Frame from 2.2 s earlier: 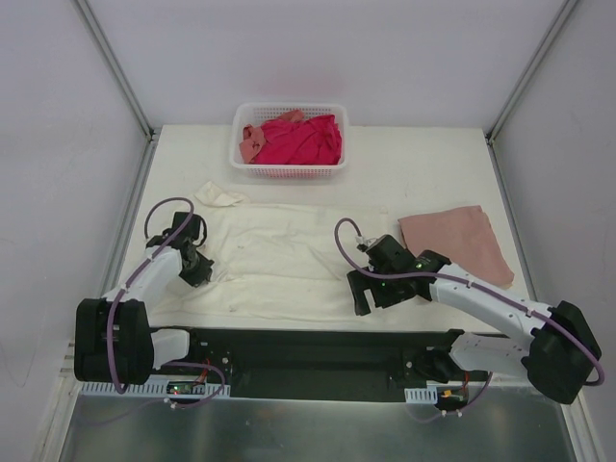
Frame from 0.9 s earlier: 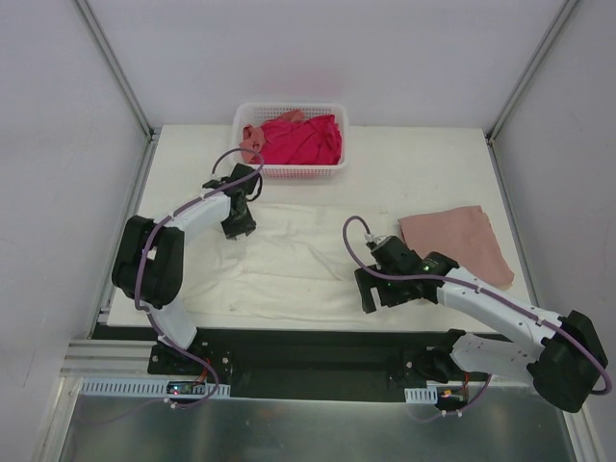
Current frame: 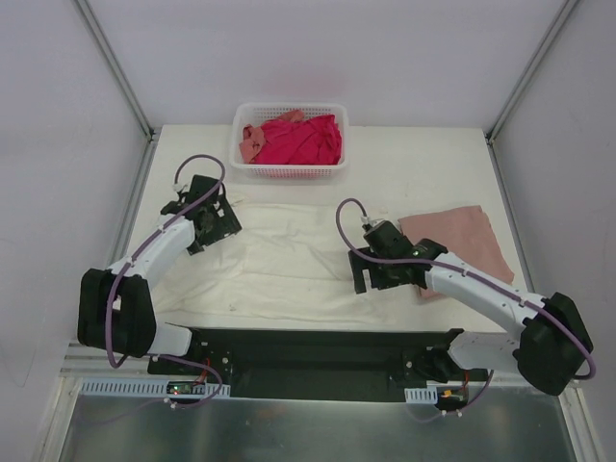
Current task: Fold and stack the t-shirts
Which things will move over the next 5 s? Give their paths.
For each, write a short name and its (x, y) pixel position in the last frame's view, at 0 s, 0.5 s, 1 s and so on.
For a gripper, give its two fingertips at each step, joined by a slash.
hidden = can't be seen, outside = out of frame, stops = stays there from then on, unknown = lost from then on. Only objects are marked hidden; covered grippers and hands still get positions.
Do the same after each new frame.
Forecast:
robot's left gripper: (202, 246)/(233, 231) (189, 214)/(203, 199) (203, 204)/(211, 195) (206, 206)/(214, 194) (216, 201)/(221, 194) (216, 195)/(216, 194) (213, 199)/(213, 199) (211, 200)/(211, 200) (211, 200)/(211, 200) (206, 201)/(207, 200) (195, 219)/(196, 218)
robot's right gripper: (357, 287)/(388, 281) (369, 257)/(401, 257) (373, 256)/(406, 257) (373, 258)/(406, 258) (373, 259)/(405, 260) (376, 249)/(409, 250) (379, 194)/(402, 199) (383, 201)/(396, 204) (386, 208)/(393, 210) (386, 209)/(386, 209) (389, 215)/(389, 215)

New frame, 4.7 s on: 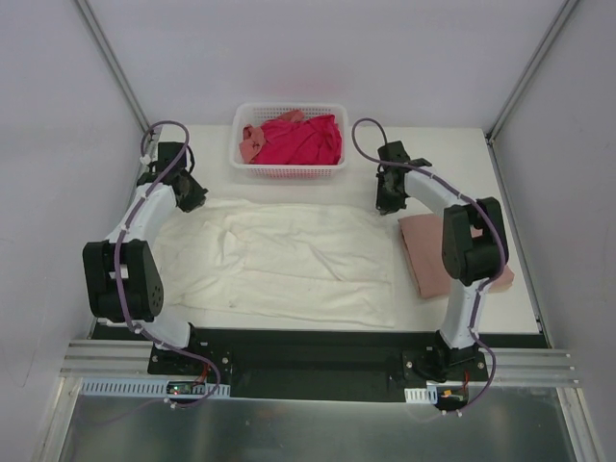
cream white t-shirt: (271, 260) (272, 271) (272, 274) (272, 277) (271, 278) (271, 278) (272, 278) (272, 278) (272, 276) (271, 268) (266, 259)
robot's left gripper: (202, 202)/(202, 202) (189, 235)/(189, 235) (182, 255)/(183, 254) (179, 277)/(179, 276) (175, 304)/(197, 279) (195, 282)/(220, 260) (212, 283)/(229, 270) (228, 292)/(245, 280) (232, 293)/(262, 278) (202, 283)/(228, 261) (211, 217)/(235, 200)
robot's right gripper: (384, 212)/(384, 212) (390, 222)/(390, 222) (392, 224)/(392, 224) (393, 235)/(393, 235) (385, 257)/(408, 258) (356, 263)/(386, 258) (356, 267)/(386, 263) (357, 267)/(387, 263) (359, 270)/(389, 265) (345, 269)/(374, 265) (318, 305)/(344, 292)

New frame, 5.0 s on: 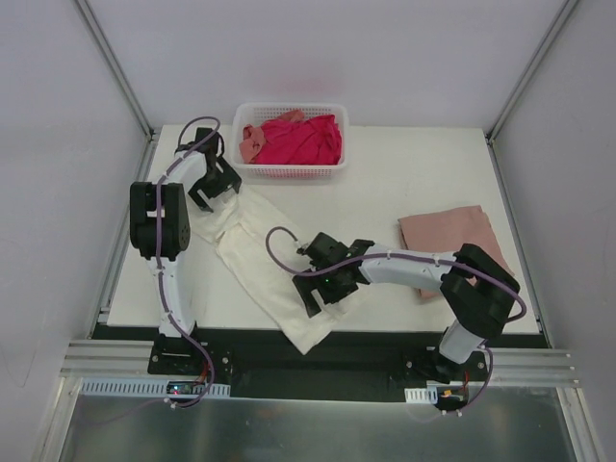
cream white t-shirt: (264, 258) (250, 248) (248, 244) stops
robot's left gripper: (212, 209)/(236, 192) (208, 191)/(231, 174) (198, 160)/(226, 148) (206, 154)/(228, 152) (216, 156)/(223, 156) (221, 153)/(222, 153) (213, 148)/(214, 148) (199, 151)/(199, 151) (188, 156)/(209, 152) (166, 129)/(197, 114) (248, 249)/(281, 245)
robot's right gripper: (310, 314)/(335, 299) (294, 320)/(318, 305) (294, 309)/(318, 292) (297, 303)/(322, 287) (303, 299)/(329, 284) (305, 299)/(331, 284) (304, 297)/(330, 284) (304, 297)/(331, 284) (304, 296)/(330, 284) (306, 291)/(332, 276) (344, 288)/(372, 283)

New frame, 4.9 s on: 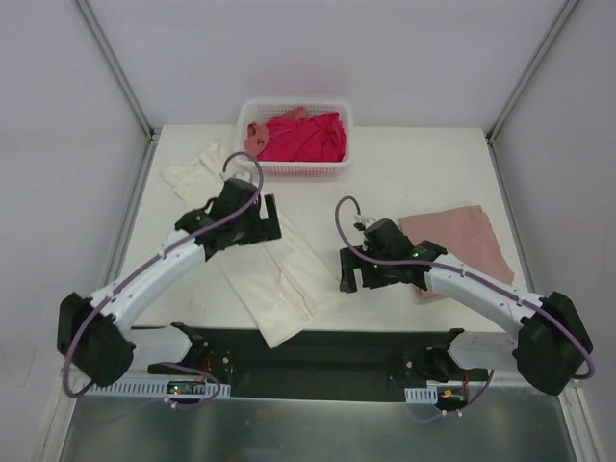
cream white t-shirt: (247, 241) (247, 241) (247, 241) (247, 241) (247, 241) (246, 239) (245, 238) (246, 238) (246, 238) (244, 231) (236, 218)
robot's left gripper: (244, 235)/(277, 230) (289, 319)/(315, 338) (273, 328)/(290, 342) (275, 335)/(282, 341) (266, 329)/(266, 329) (266, 311)/(267, 311) (270, 317)/(284, 325) (287, 324)/(300, 334) (284, 325)/(284, 326) (273, 296)/(274, 296) (231, 261)/(231, 261)
robot's right gripper: (341, 288)/(369, 282) (337, 291)/(363, 290) (332, 300)/(357, 299) (328, 300)/(347, 299) (335, 300)/(336, 300) (324, 286)/(324, 286) (324, 272)/(324, 272) (331, 267)/(331, 267) (331, 268)/(331, 268) (326, 263)/(326, 263) (288, 207)/(288, 207)

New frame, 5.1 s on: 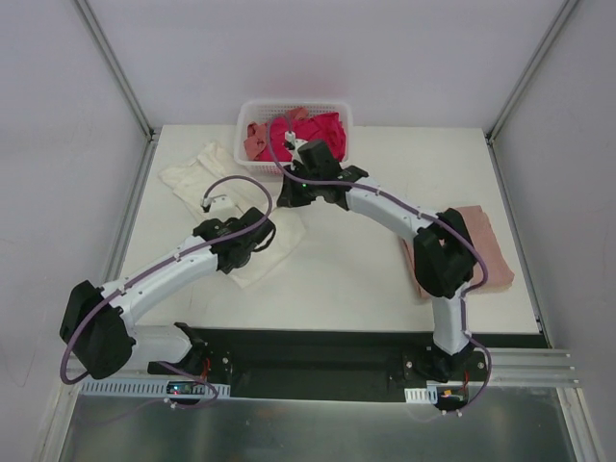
cream white t-shirt: (234, 214) (234, 210) (234, 208) (234, 207) (234, 207) (234, 207) (234, 207) (234, 207) (234, 207) (241, 215) (270, 244)
robot's left gripper: (221, 255)/(222, 255) (211, 233)/(211, 233) (212, 224)/(215, 223) (207, 223)/(239, 214) (219, 235)/(252, 227) (207, 231)/(236, 220) (207, 224)/(237, 211) (222, 286)/(241, 274) (223, 279)/(233, 272) (238, 271)/(239, 270) (280, 313)/(280, 313)
robot's right gripper: (280, 203)/(280, 203) (266, 189)/(266, 189) (267, 187)/(269, 186) (265, 205)/(289, 201) (287, 225)/(312, 221) (298, 233)/(324, 229) (298, 229)/(325, 226) (293, 225)/(318, 224) (294, 227)/(310, 227) (303, 230)/(303, 230) (344, 271)/(344, 271)

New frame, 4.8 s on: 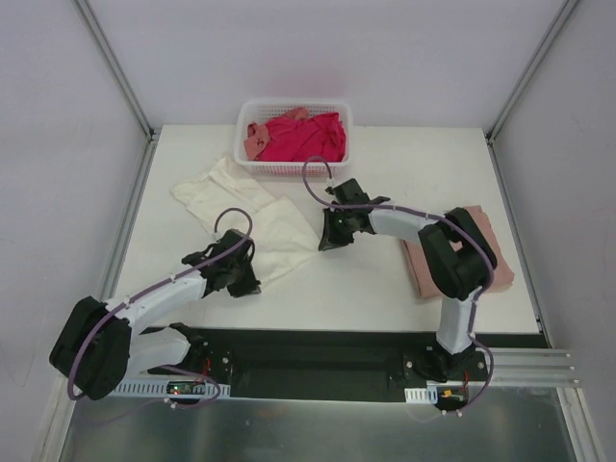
cream white t-shirt: (249, 224) (295, 268) (325, 285) (320, 275) (317, 266) (311, 261) (302, 259) (297, 259) (297, 259) (299, 264) (299, 276)
robot's left gripper: (259, 290)/(259, 289) (311, 333)/(312, 333) (334, 338)/(334, 338) (306, 294)/(306, 294) (276, 273)/(276, 273) (254, 266)/(255, 266) (237, 265)/(238, 265) (221, 271)/(245, 256) (242, 260)/(269, 242) (249, 268)/(277, 252) (249, 255)/(277, 240)
robot's right gripper: (321, 248)/(321, 248) (370, 276)/(370, 276) (415, 284)/(415, 284) (390, 244)/(390, 244) (355, 211)/(355, 211) (328, 203)/(328, 203) (304, 203)/(304, 203) (285, 207)/(311, 201) (278, 211)/(302, 207) (274, 219)/(297, 218) (304, 244)/(330, 246)

